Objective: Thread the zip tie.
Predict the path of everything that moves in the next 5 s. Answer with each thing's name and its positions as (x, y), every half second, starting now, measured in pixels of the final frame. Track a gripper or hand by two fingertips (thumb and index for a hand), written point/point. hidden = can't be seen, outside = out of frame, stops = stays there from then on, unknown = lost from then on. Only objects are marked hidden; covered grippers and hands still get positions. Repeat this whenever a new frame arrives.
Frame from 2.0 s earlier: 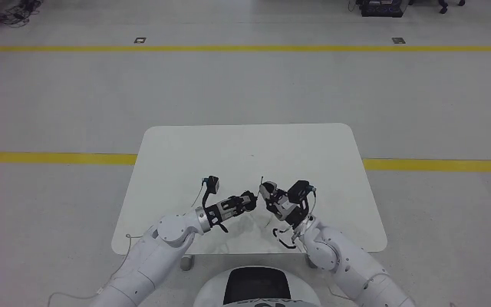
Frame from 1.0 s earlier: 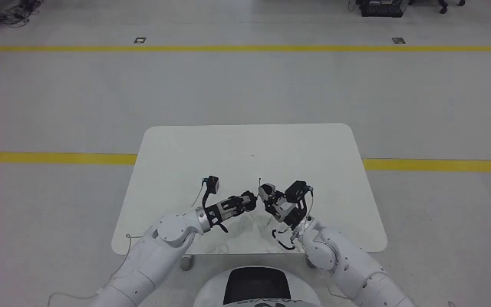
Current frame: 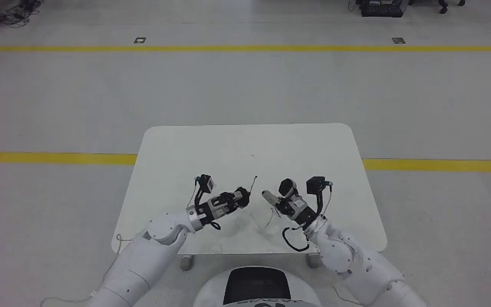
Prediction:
black zip tie: (251, 190) (249, 187) (247, 185) (253, 187) (258, 190) (265, 190) stops
hand on the left: (246, 194)/(249, 194) (245, 193)/(248, 192) (243, 191)/(247, 191) (249, 194)/(252, 193) (256, 199)/(259, 198) (262, 198)/(265, 197) stops
hand on the right: (263, 193)/(282, 189) (273, 189)/(282, 195) (282, 185)/(281, 201) (291, 190)/(280, 209) (294, 188)/(276, 211) (294, 186)/(273, 209) (290, 186)/(271, 208) (289, 184)/(270, 205) (280, 186)/(270, 201) (274, 190)/(270, 197) (272, 192)/(270, 196)
robot's left gripper: (248, 193)/(248, 193) (246, 194)/(246, 194) (245, 190)/(244, 190) (253, 194)/(253, 194) (258, 198)/(257, 198) (263, 198)/(263, 198) (267, 193)/(267, 193) (265, 191)/(264, 191) (266, 195)/(266, 195) stops
robot's right gripper: (263, 194)/(284, 183) (266, 192)/(278, 189) (278, 185)/(278, 196) (295, 193)/(277, 213) (294, 189)/(275, 213) (296, 186)/(272, 211) (291, 186)/(268, 212) (293, 182)/(267, 208) (282, 185)/(266, 202) (274, 191)/(267, 198) (271, 194)/(269, 196)

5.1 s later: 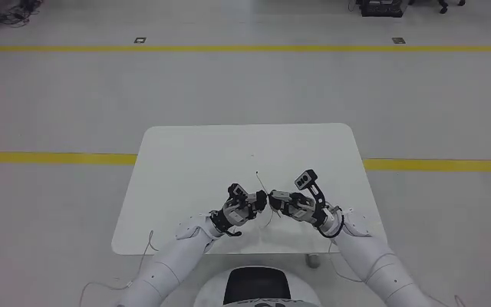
black zip tie: (264, 187) (264, 187) (264, 188) (265, 190) (267, 191) (270, 192) (271, 192) (273, 193) (274, 192) (276, 192) (278, 191)
hand on the right: (272, 193)/(270, 196) (272, 194)/(271, 196) (275, 194)/(274, 194) (277, 194)/(278, 193) (279, 193)/(281, 191) (281, 193)/(283, 190) (283, 192)/(285, 190) (285, 192)/(287, 190) (286, 191)/(288, 189) (288, 190)/(290, 189) (290, 189)/(292, 188)
robot's right gripper: (271, 194)/(269, 197) (272, 195)/(269, 198) (271, 198)/(270, 198) (274, 196)/(274, 196) (277, 194)/(277, 194) (280, 194)/(280, 194) (282, 193)/(282, 193) (283, 193)/(283, 193) (284, 192)/(284, 192) (286, 191)/(286, 191) (289, 190)/(288, 190)

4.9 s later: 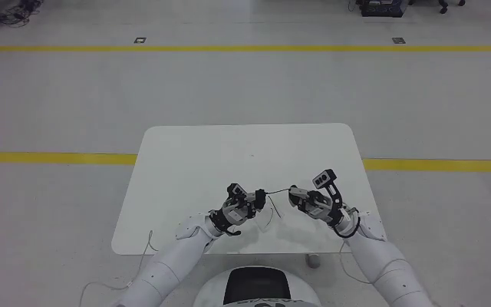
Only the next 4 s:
hand on the right: (290, 190)/(292, 188) (292, 188)/(294, 187) (293, 188)/(295, 186) (294, 187)/(296, 186) (296, 186)/(297, 187) (303, 181)/(293, 195) (317, 174)/(294, 197) (318, 170)/(295, 192) (326, 164)/(305, 186)
robot's right gripper: (288, 190)/(288, 191) (290, 189)/(290, 189) (291, 188)/(290, 188) (292, 188)/(292, 188) (294, 187)/(294, 188) (303, 181)/(288, 195) (318, 171)/(290, 195) (317, 169)/(291, 191) (327, 166)/(302, 185)

